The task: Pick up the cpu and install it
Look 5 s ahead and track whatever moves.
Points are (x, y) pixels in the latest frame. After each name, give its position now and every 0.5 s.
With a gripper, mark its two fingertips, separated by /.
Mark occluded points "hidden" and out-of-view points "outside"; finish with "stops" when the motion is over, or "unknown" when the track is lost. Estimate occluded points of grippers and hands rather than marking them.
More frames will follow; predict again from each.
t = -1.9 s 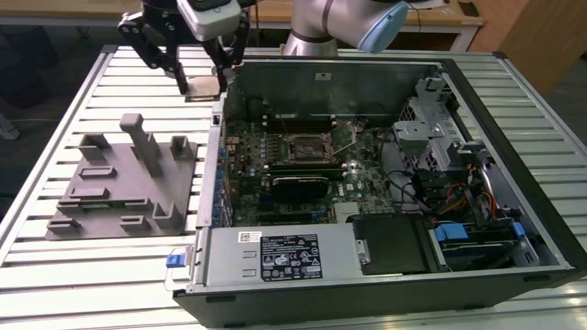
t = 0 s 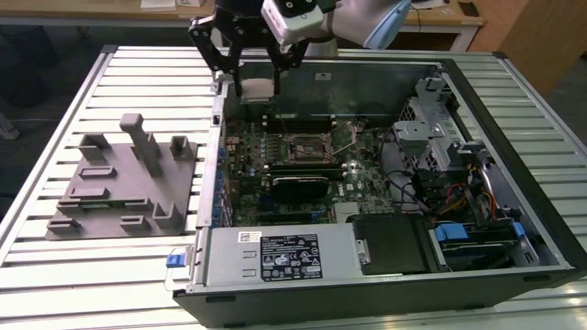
silver square CPU: (257, 90) (265, 95) (272, 100) (277, 104) (280, 108) (285, 110) (290, 112) (295, 114) (300, 118) (304, 121) (307, 124)
gripper: (276, 99)/(245, 101) (283, 104)/(253, 105) (289, 108)/(260, 110) (293, 112)/(264, 113) (296, 115)/(267, 116) (299, 117)/(271, 118) (303, 119)/(276, 120) (309, 121)/(282, 122) (313, 123)/(287, 125) (316, 127)/(291, 128) (319, 129)/(294, 131)

